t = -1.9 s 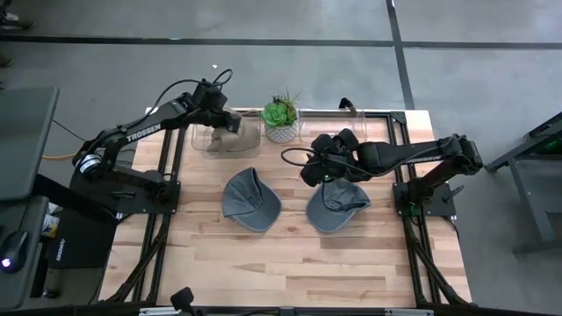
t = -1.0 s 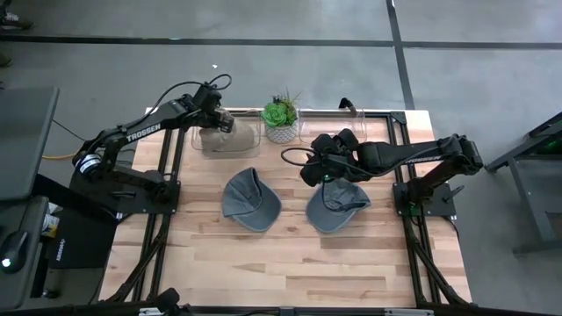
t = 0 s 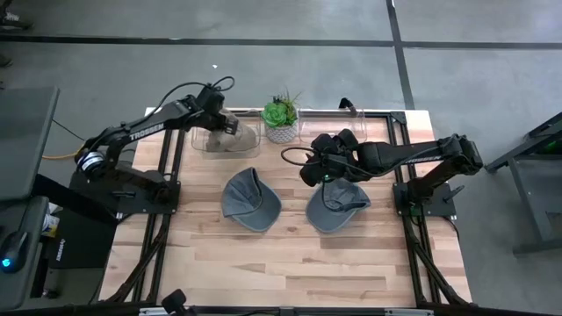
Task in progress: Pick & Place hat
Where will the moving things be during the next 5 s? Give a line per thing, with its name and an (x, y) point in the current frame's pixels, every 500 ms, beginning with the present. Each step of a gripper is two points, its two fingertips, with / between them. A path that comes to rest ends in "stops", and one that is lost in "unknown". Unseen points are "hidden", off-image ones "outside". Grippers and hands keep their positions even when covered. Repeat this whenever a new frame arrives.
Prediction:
robot's left gripper: (224, 122)/(225, 122) (211, 114)/(220, 116) (218, 123)/(219, 123) (228, 143)/(228, 143) (230, 144)/(230, 144) (221, 143)/(221, 143) (217, 150)/(217, 150) (223, 135)/(223, 135) (220, 114)/(220, 114) (216, 126)/(216, 126) (220, 120)/(220, 120)

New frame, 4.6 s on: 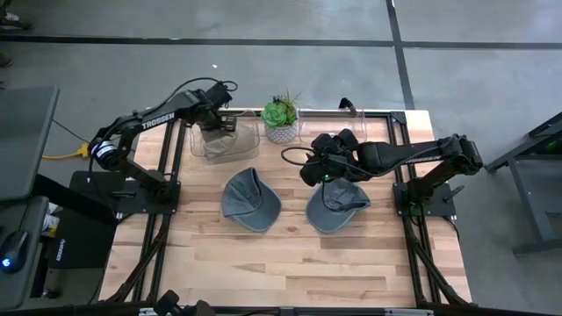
robot's left gripper: (215, 126)/(215, 126) (221, 116)/(221, 116) (216, 113)/(216, 113) (214, 126)/(214, 126) (214, 121)/(214, 121) (217, 115)/(217, 115) (227, 123)/(227, 123) (227, 161)/(227, 161) (226, 195)/(226, 195) (220, 204)/(220, 204) (219, 205)/(219, 205)
robot's right gripper: (307, 155)/(319, 145) (307, 155)/(319, 144) (307, 155)/(319, 144) (307, 155)/(319, 144) (307, 155)/(319, 145) (307, 156)/(319, 145) (305, 167)/(315, 155) (291, 186)/(297, 174) (286, 189)/(289, 178) (274, 195)/(277, 184) (269, 201)/(272, 191)

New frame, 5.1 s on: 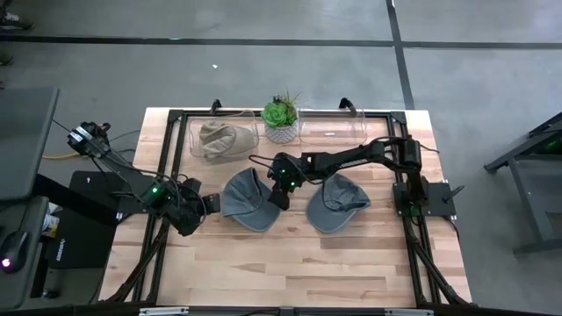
blue cap: (251, 200) (251, 200) (250, 201) (249, 204) (256, 190) (261, 165) (269, 140) (279, 136) (290, 131) (299, 127) (297, 128)
robot's left gripper: (219, 205)/(219, 205) (219, 206)/(219, 206) (219, 206)/(219, 206) (218, 207)/(218, 207) (219, 208)/(219, 208) (220, 209)/(220, 209) (220, 209)/(220, 209) (222, 210)/(222, 210) (222, 210)/(222, 210) (226, 207)/(226, 207) (249, 182)/(251, 180)
robot's right gripper: (268, 201)/(271, 191) (266, 204)/(269, 196) (267, 200)/(267, 199) (266, 201)/(266, 201) (274, 184)/(274, 183) (282, 163)/(282, 163) (295, 145)/(295, 145) (303, 141)/(303, 141) (315, 136)/(315, 136) (322, 134)/(323, 133) (322, 134)/(322, 133)

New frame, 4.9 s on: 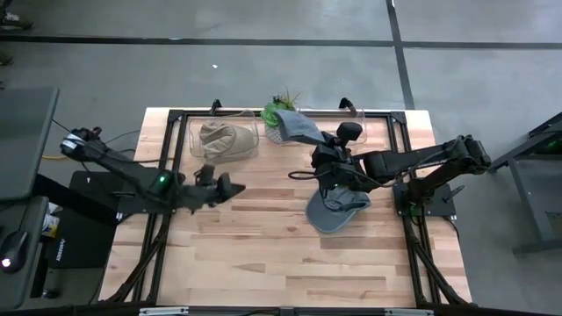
blue cap: (298, 128) (294, 129) (285, 133) (281, 136) (281, 136) (281, 135) (281, 133) (272, 123) (270, 120) (265, 106) (262, 100)
robot's left gripper: (244, 188)/(245, 186) (258, 153)/(258, 140) (257, 131)/(254, 114) (267, 129)/(262, 112) (276, 120)/(275, 116) (276, 119)/(276, 119) (275, 118)/(275, 118) (272, 109)/(272, 109) (272, 108)/(272, 108) (262, 88)/(262, 88) (260, 84)/(260, 84)
robot's right gripper: (322, 134)/(322, 133) (320, 133)/(320, 133) (310, 134)/(310, 133) (306, 135)/(306, 135) (307, 134)/(307, 134) (306, 135)/(307, 134) (300, 144)/(303, 135) (294, 151)/(300, 137) (291, 134)/(299, 128) (295, 113)/(299, 113) (296, 108)/(298, 111)

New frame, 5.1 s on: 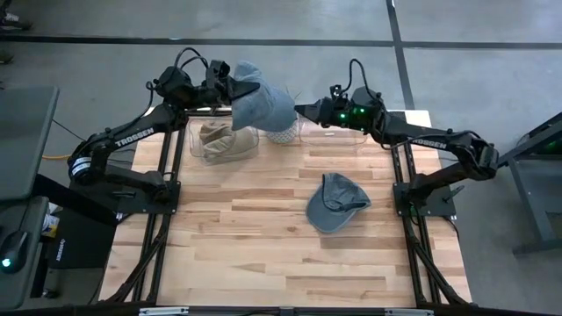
blue cap: (262, 100) (262, 100) (262, 102) (265, 100) (266, 100) (267, 101) (263, 103) (263, 104) (278, 98) (317, 97) (336, 103)
robot's left gripper: (260, 85)/(260, 85) (260, 85)/(260, 85) (261, 87)/(261, 87) (261, 87)/(261, 87) (262, 90)/(262, 90) (264, 94)/(260, 90) (256, 89)/(248, 82) (241, 97)/(240, 90) (221, 98)/(222, 93) (210, 111)/(213, 106) (209, 114)/(213, 109)
robot's right gripper: (296, 107)/(297, 110) (293, 106)/(293, 110) (286, 103)/(284, 106) (280, 103)/(278, 105) (279, 106)/(279, 106) (279, 108)/(279, 108) (278, 109)/(278, 109) (278, 109)/(278, 109) (291, 101)/(291, 101) (327, 98)/(327, 98) (342, 106)/(342, 106)

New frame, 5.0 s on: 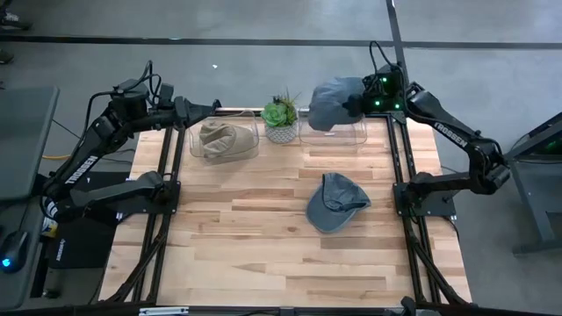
blue cap: (336, 103) (332, 116) (330, 122) (329, 125) (332, 124) (333, 122) (333, 122) (333, 124) (328, 127) stops
robot's right gripper: (342, 106)/(342, 106) (335, 117)/(336, 117) (330, 123)/(330, 123) (334, 127)/(335, 127) (337, 122)/(343, 122) (348, 111)/(351, 111) (351, 108)/(351, 108) (354, 118)/(354, 118) (351, 124)/(351, 124) (347, 121)/(347, 121) (337, 109)/(337, 109)

